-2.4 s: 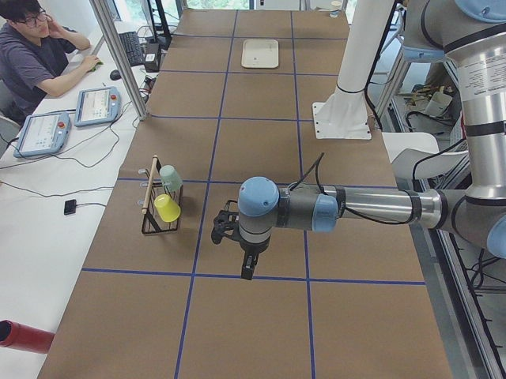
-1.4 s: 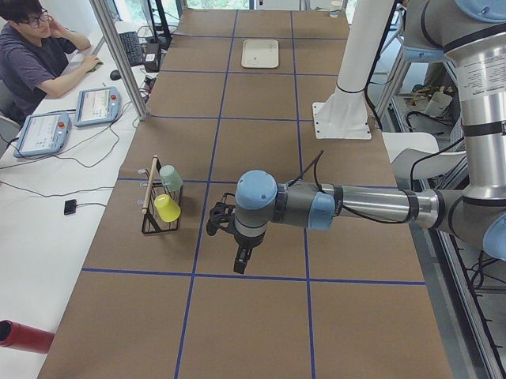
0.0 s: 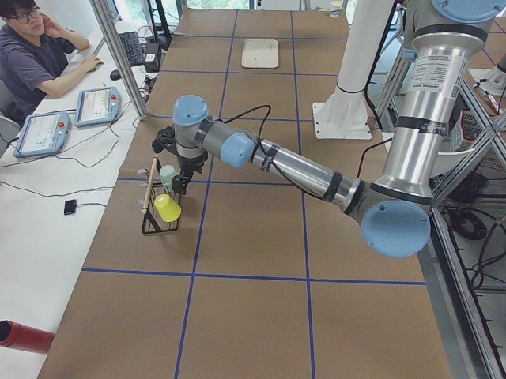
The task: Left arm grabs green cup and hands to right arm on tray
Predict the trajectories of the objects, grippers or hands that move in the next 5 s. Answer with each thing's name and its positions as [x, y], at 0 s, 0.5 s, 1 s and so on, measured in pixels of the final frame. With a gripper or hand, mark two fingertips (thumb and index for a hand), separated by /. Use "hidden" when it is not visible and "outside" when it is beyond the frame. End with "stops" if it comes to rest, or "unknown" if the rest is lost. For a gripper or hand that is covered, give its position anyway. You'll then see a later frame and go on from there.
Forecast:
pale green cup: [171, 178] [171, 178] [171, 178] [171, 178] [171, 178] [171, 178] [171, 178] [171, 178] [171, 178] [168, 172] [165, 165]
robot's left gripper: [183, 193]/[198, 174] [177, 181]/[189, 162] [173, 182]/[185, 164] [171, 176]/[180, 159] [164, 173]/[172, 157] [166, 178]/[174, 162] [166, 181]/[175, 165] [166, 182]/[175, 167] [167, 181]/[174, 170] [166, 179]/[173, 168] [162, 169]/[168, 157]

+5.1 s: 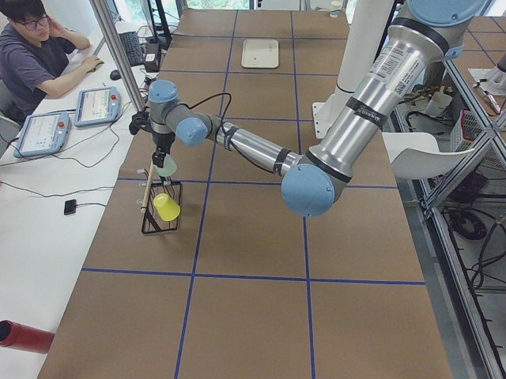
pale green cup: [164, 163] [173, 150] [179, 135] [184, 121] [189, 107] hidden hidden hidden hidden hidden hidden
hand on the left: [49, 28]/[45, 17] [50, 28]/[46, 18] [53, 24]/[48, 15] [56, 21]/[51, 11] [58, 17]/[54, 8] stops
robot's left gripper: [161, 167]/[167, 155] [170, 153]/[176, 140] [178, 147]/[182, 134] [183, 134]/[185, 120] [194, 114]/[192, 98] [214, 98]/[209, 82] [224, 87]/[219, 71] [237, 78]/[233, 62] [250, 62]/[245, 46] [254, 52]/[248, 36] [254, 51]/[248, 35]
robot's right gripper: [257, 9]/[255, 3] [257, 9]/[255, 3] [257, 10]/[254, 5] [249, 12]/[249, 8] [243, 18]/[245, 18] [240, 20]/[241, 23] [236, 17]/[238, 22] [236, 15]/[237, 24] [242, 10]/[242, 25] [248, 7]/[249, 25] [254, 5]/[256, 26]

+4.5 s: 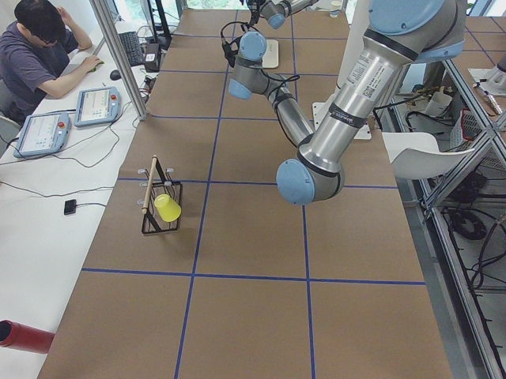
robot's left gripper: [254, 52]/[248, 36] [255, 51]/[248, 35] [258, 49]/[252, 33] [263, 45]/[257, 29] [264, 42]/[258, 26] [264, 42]/[258, 26] [264, 42]/[258, 26] [265, 42]/[259, 27] [265, 42]/[259, 26] [264, 47]/[258, 24] [261, 54]/[257, 30]
robot's right gripper: [248, 6]/[249, 25] [254, 5]/[256, 26] [255, 3]/[257, 26] [255, 3]/[257, 26] [256, 4]/[258, 27] [256, 5]/[258, 28] [253, 6]/[256, 29] [253, 13]/[254, 29] [255, 17]/[255, 28] [254, 24]/[254, 25] [244, 28]/[244, 29]

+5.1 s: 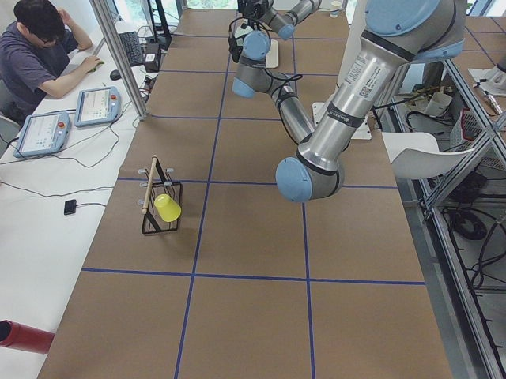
pale green cup: [243, 36] [234, 37] [231, 36] [238, 36] [246, 35] [255, 34] [258, 41] [259, 45] stops
hand on the left: [58, 17]/[55, 9] [58, 18]/[54, 9] [58, 17]/[54, 9] [58, 17]/[54, 9] [58, 17]/[54, 9] [58, 17]/[54, 9] [58, 17]/[53, 8] [61, 15]/[57, 7] [68, 13]/[65, 5] [75, 10]/[73, 4] [67, 10]/[64, 4]
robot's left gripper: [261, 55]/[257, 31] [250, 67]/[245, 45] [233, 94]/[232, 73] [218, 134]/[222, 114] [208, 194]/[220, 175] [209, 251]/[224, 228] [214, 273]/[226, 246] [215, 274]/[226, 247] [217, 277]/[229, 250] [228, 285]/[237, 256] [237, 285]/[244, 255]
robot's right gripper: [241, 30]/[241, 31] [225, 37]/[226, 37] [225, 37]/[225, 37] [241, 30]/[241, 29] [253, 28]/[253, 27] [255, 37]/[255, 36] [257, 46]/[257, 46] [259, 50]/[258, 46] [256, 36]/[255, 29] [254, 18]/[251, 11] [258, 9]/[254, 3]

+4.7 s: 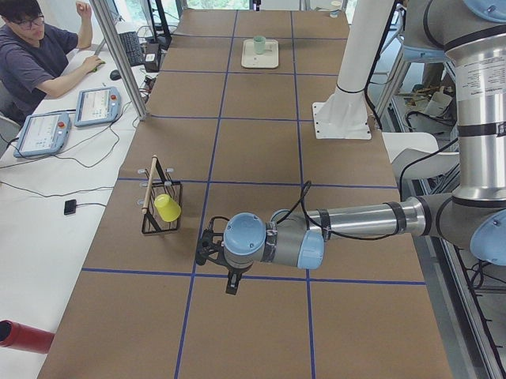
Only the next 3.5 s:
hand on the left: [78, 9]/[77, 3] [59, 10]/[54, 5] [55, 13]/[50, 7] [52, 15]/[48, 8] [51, 13]/[46, 6] [52, 14]/[47, 7] stops
robot's left gripper: [232, 285]/[240, 255] [240, 285]/[248, 257] [245, 284]/[254, 256] [243, 278]/[249, 249] [243, 276]/[249, 246] stops
robot's right gripper: [256, 13]/[252, 6] [260, 7]/[256, 1] [261, 5]/outside stops

